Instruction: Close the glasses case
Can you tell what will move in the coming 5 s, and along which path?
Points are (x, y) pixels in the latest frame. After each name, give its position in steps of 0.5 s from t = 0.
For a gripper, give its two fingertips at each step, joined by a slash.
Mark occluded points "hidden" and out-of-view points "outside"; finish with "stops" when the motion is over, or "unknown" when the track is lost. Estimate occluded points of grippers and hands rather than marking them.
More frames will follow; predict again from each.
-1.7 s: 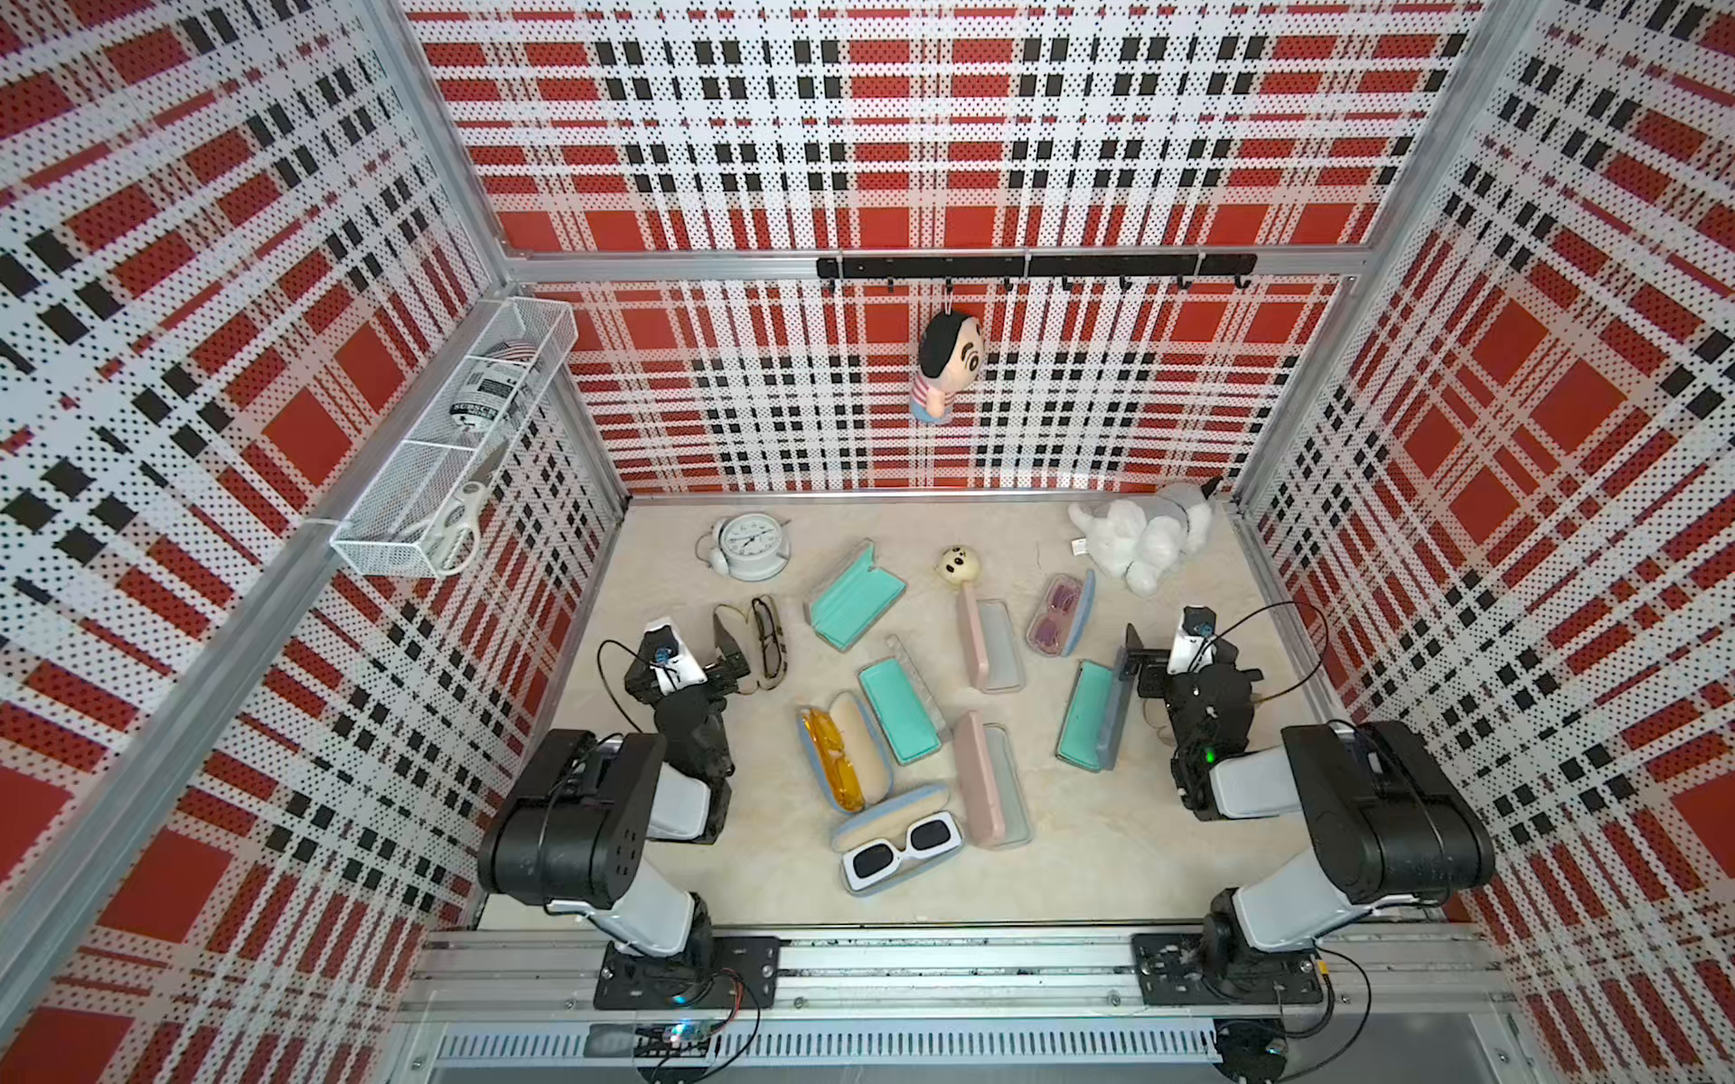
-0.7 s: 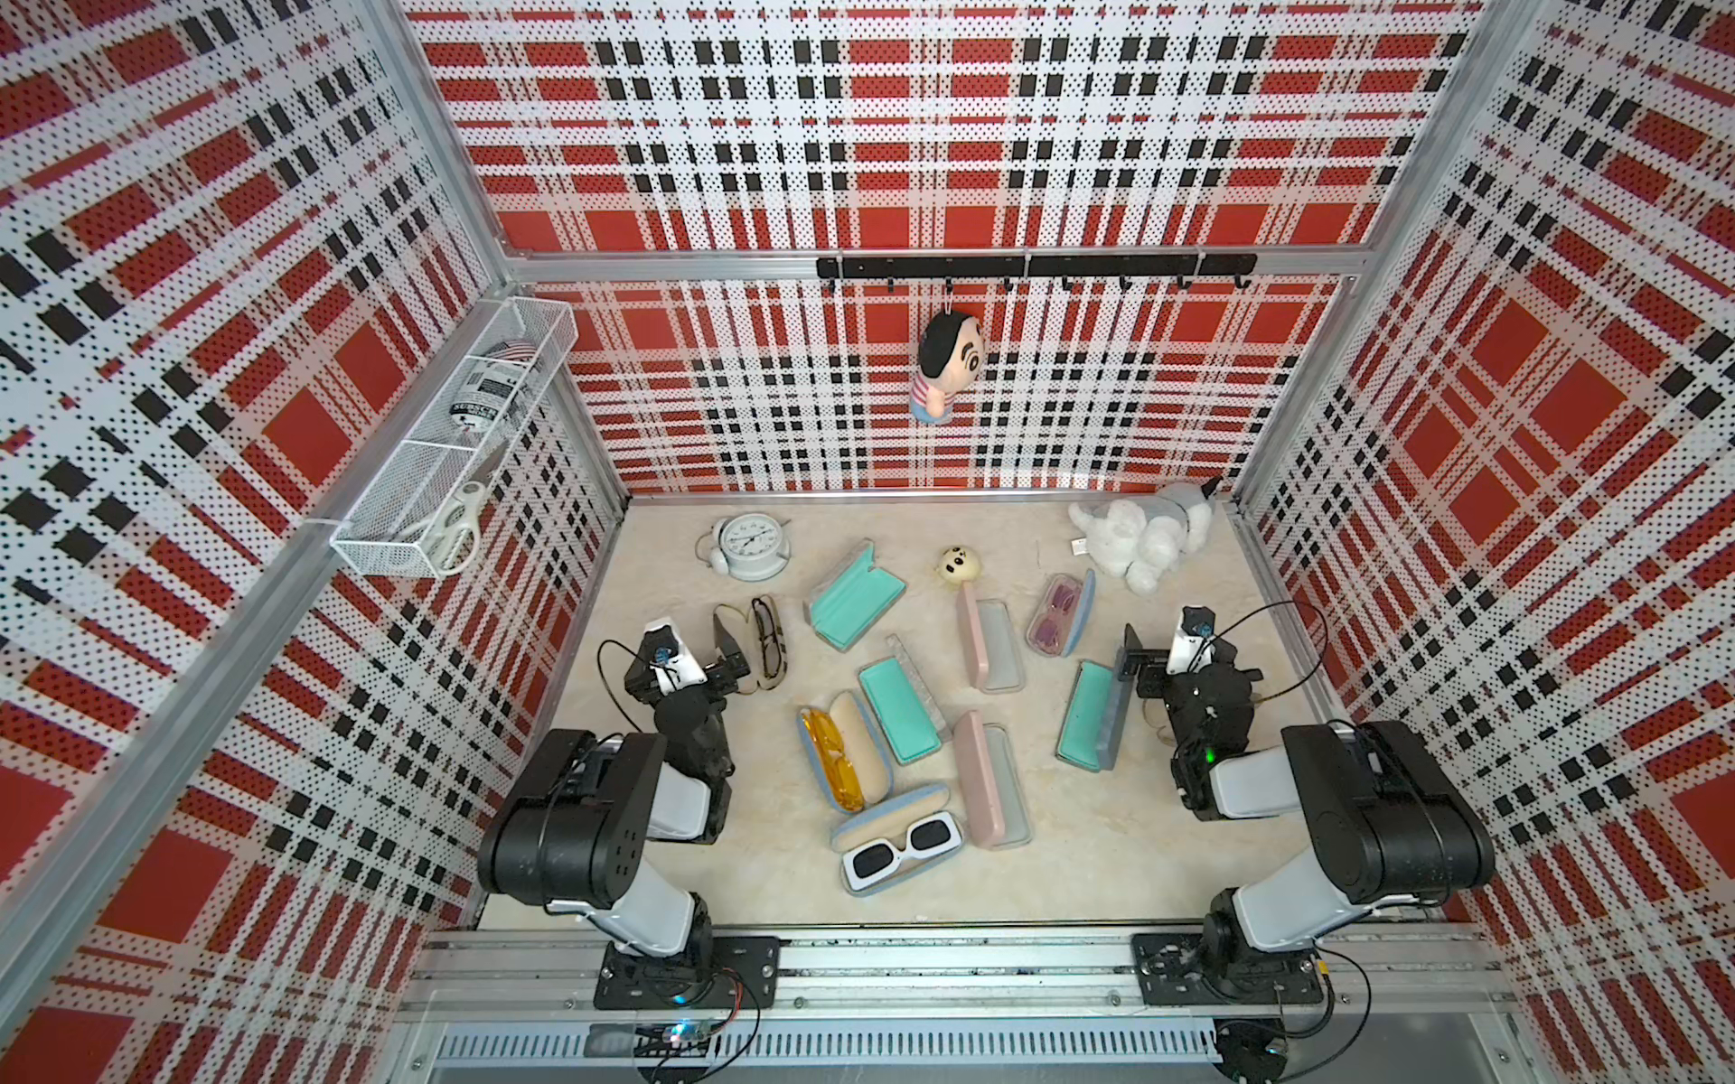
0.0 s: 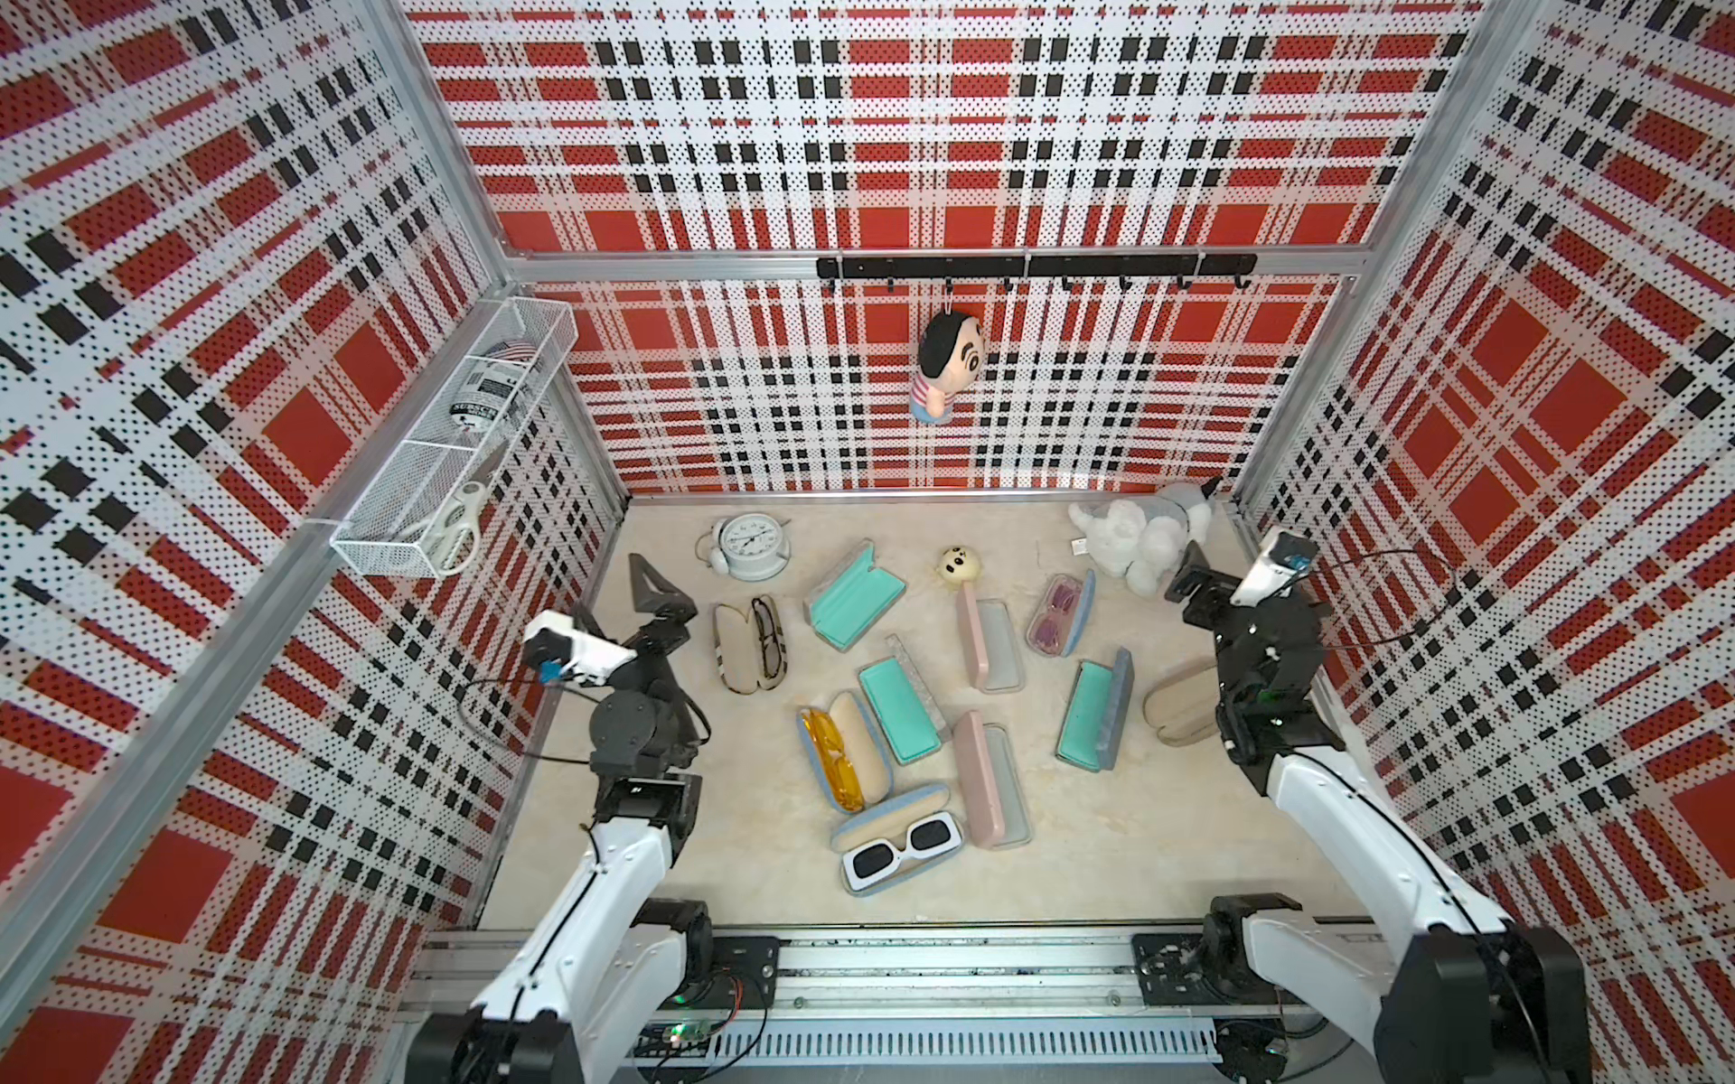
robot's left gripper: (580, 603)/(638, 557) (732, 549)/(778, 522) (951, 513)/(972, 509) (1026, 484)/(1029, 484) (998, 528)/(1000, 528) (965, 559)/(968, 558) (883, 547)/(924, 534) (852, 558)/(898, 538) (845, 565)/(891, 545) stops
robot's right gripper: (1192, 546)/(1266, 568) (1187, 548)/(1250, 587) (1182, 600)/(1184, 600) (1143, 616)/(1144, 617) (1098, 609)/(1098, 609) (1062, 595)/(1063, 595) (996, 596)/(1024, 597) (970, 624)/(1000, 623) (962, 646)/(983, 645) (957, 635)/(965, 634) (944, 627)/(954, 627)

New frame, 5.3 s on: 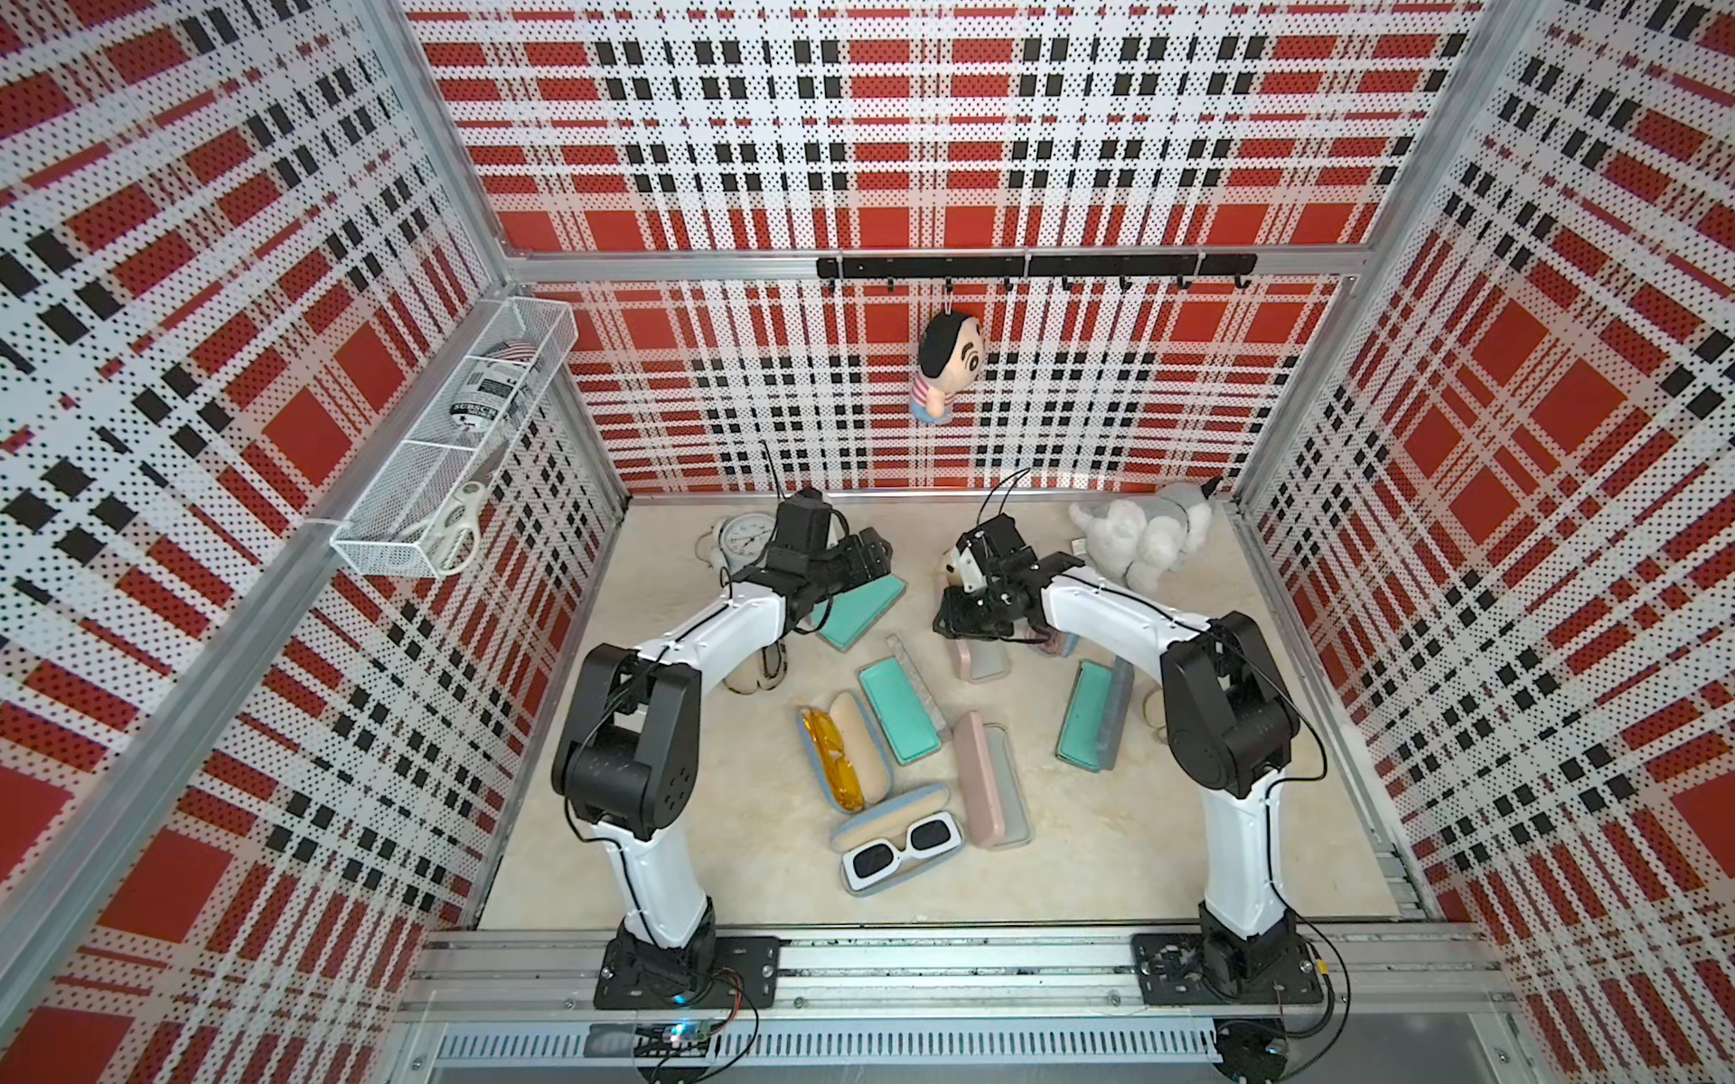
robot's left gripper: (847, 569)/(893, 549) (902, 564)/(918, 558) (940, 582)/(942, 581) (942, 606)/(944, 606) (947, 620)/(949, 619) (957, 619)/(959, 618) (965, 614)/(967, 613) (970, 633)/(973, 632) (951, 581)/(954, 580) (824, 546)/(827, 545) (808, 568)/(810, 567)
robot's right gripper: (933, 627)/(951, 628) (948, 615)/(978, 615) (1009, 593)/(1010, 593) (1004, 621)/(1005, 621) (1004, 631)/(1005, 631) (999, 629)/(1000, 629) (992, 626)/(992, 626) (983, 628)/(984, 628) (1003, 595)/(1004, 595) (930, 582)/(931, 582) (911, 607)/(912, 607)

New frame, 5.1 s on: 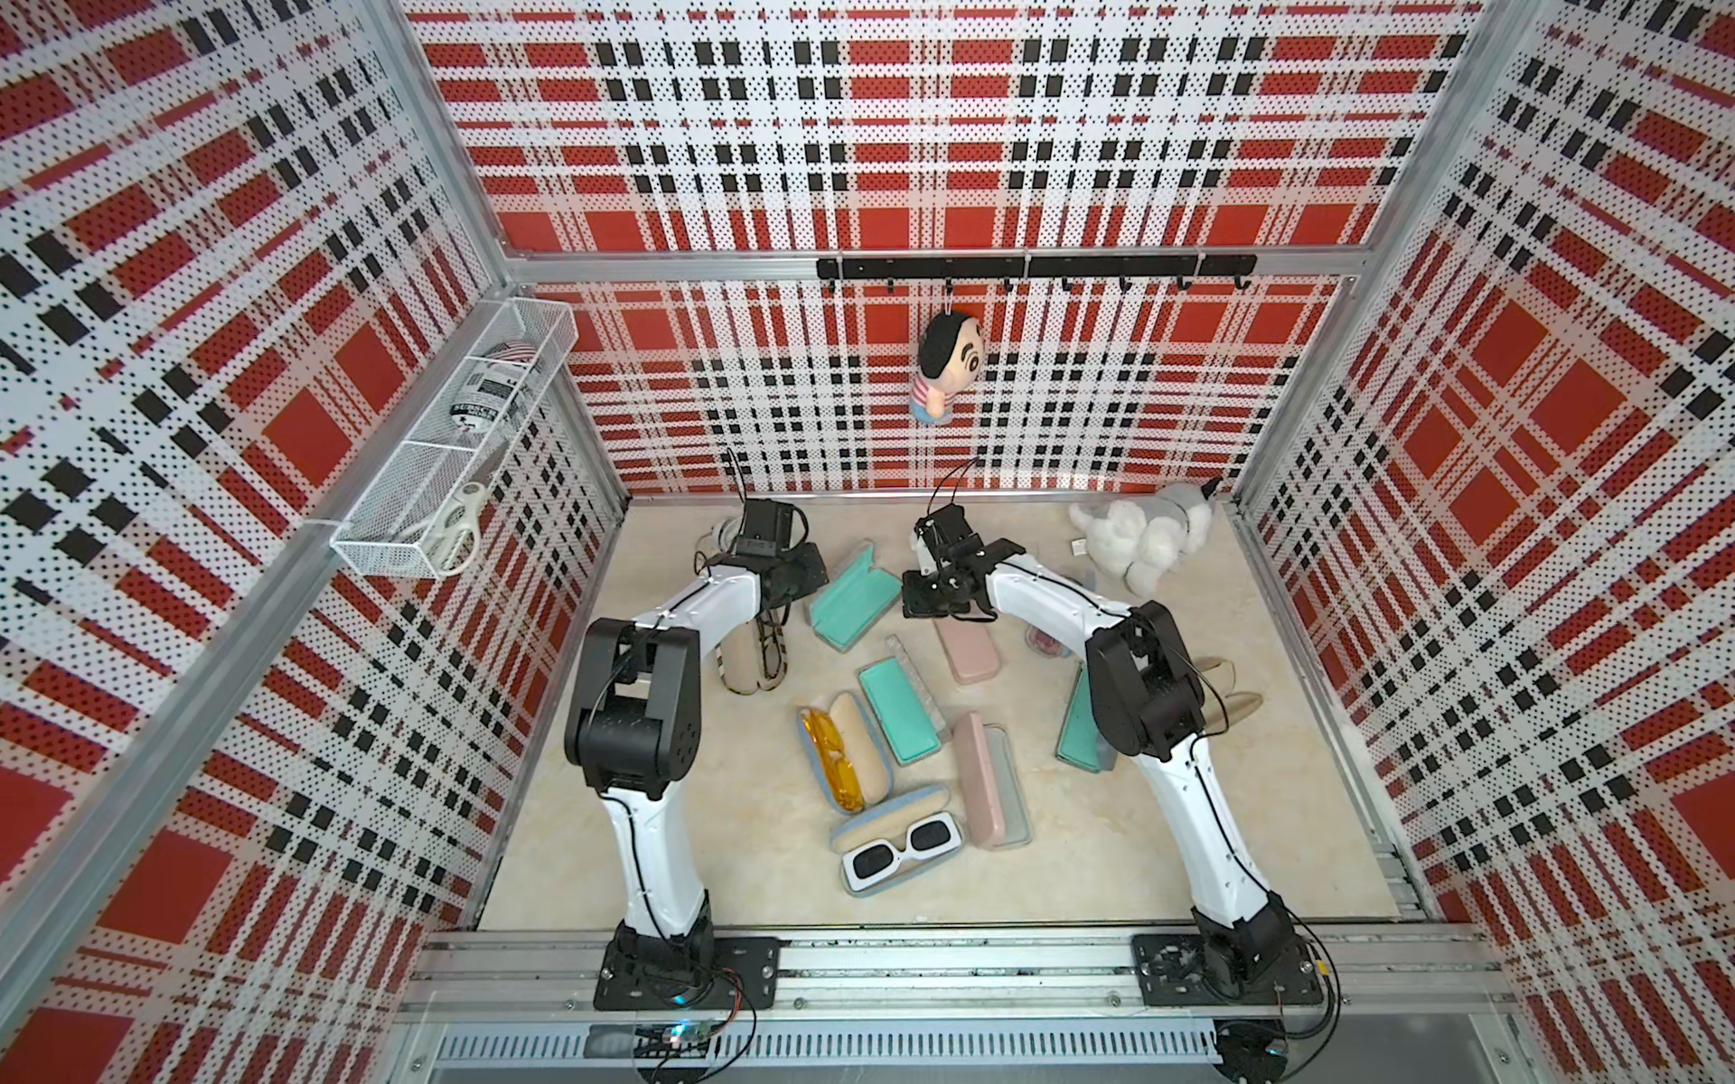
robot's left gripper: (811, 574)/(814, 573) (818, 578)/(821, 577) (833, 582)/(836, 581) (836, 582)/(838, 581) (867, 585)/(869, 585) (872, 591)/(874, 590) (850, 548)/(853, 546) (739, 621)/(788, 583) (682, 629)/(701, 607) (697, 645)/(700, 641) (709, 654)/(711, 650)
robot's right gripper: (907, 604)/(908, 604) (901, 611)/(902, 611) (889, 606)/(890, 606) (889, 608)/(890, 608) (888, 609)/(889, 609) (891, 614)/(894, 614) (900, 580)/(909, 579) (859, 613)/(882, 606) (828, 623)/(829, 623) (817, 626)/(817, 626) (807, 630)/(808, 630)

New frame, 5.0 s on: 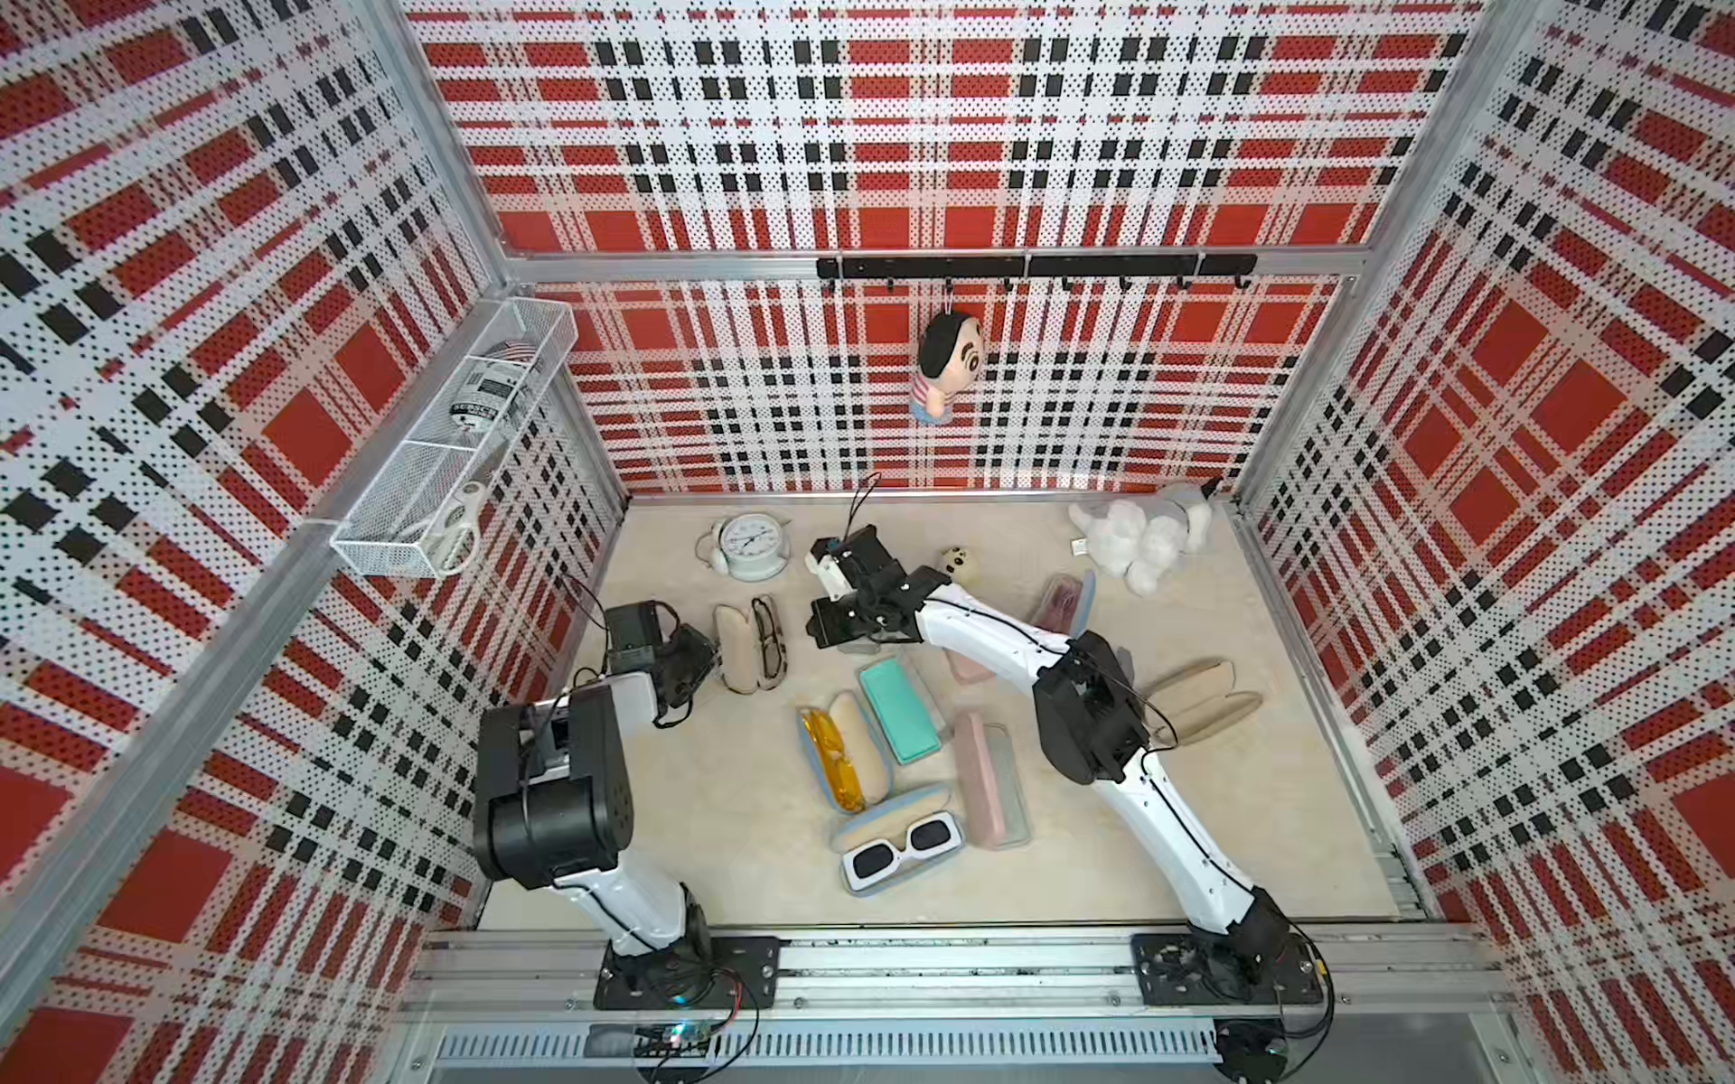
beige case with dark glasses: (748, 645) (762, 642) (771, 640) stops
robot's left gripper: (709, 654)/(711, 650) (730, 648)/(732, 645) (742, 635)/(745, 632) (745, 619)/(748, 615) (756, 614)/(759, 610) (762, 614)/(765, 611) (761, 615)/(764, 611) (760, 615)/(764, 611) (758, 617)/(761, 614) stops

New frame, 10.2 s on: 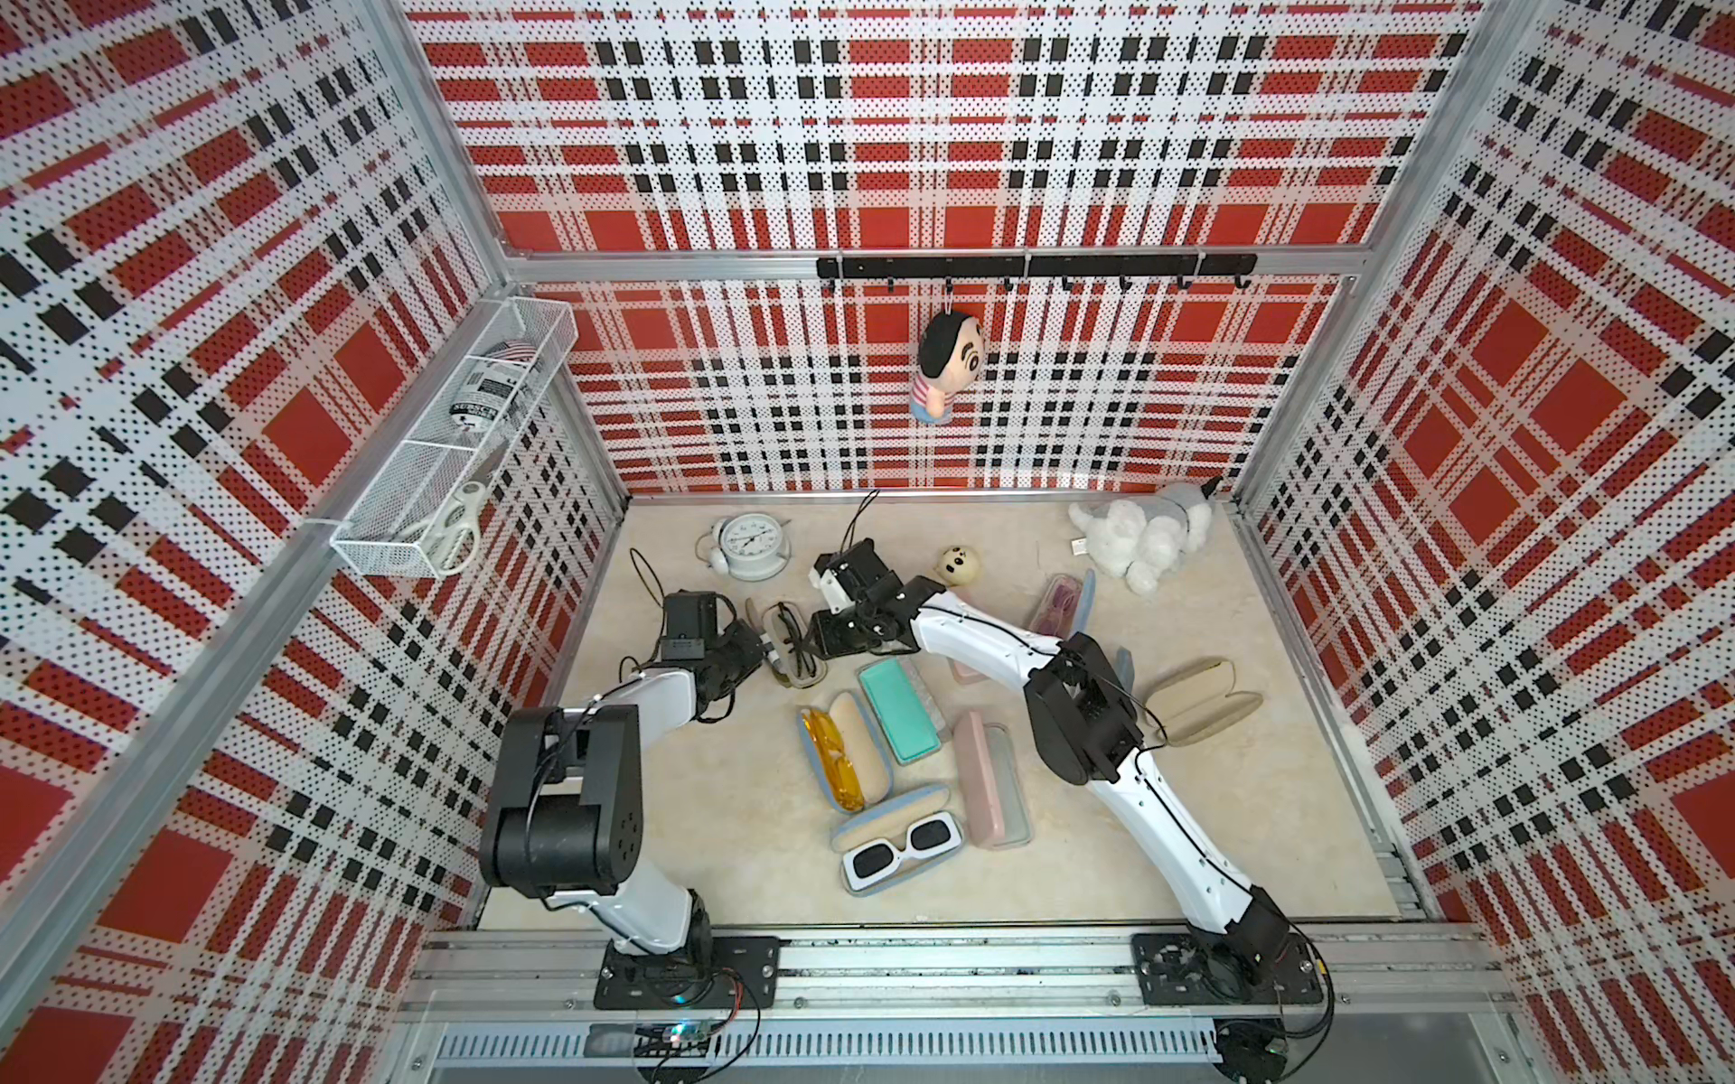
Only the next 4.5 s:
robot's left gripper: (754, 650)/(758, 647) (754, 653)/(757, 650) (757, 654)/(760, 651) (769, 654)/(772, 652) (779, 643)/(781, 641) (770, 637)/(787, 623) (754, 623)/(777, 603) (737, 619)/(776, 585) (749, 608)/(794, 572) (787, 566)/(838, 537)
robot's right gripper: (803, 647)/(817, 644) (827, 607)/(827, 607) (834, 619)/(834, 619) (827, 628)/(827, 627) (825, 632)/(826, 632) (847, 623)/(862, 618) (897, 595)/(931, 585) (940, 626)/(992, 612) (945, 651)/(994, 637) (957, 642)/(998, 632)

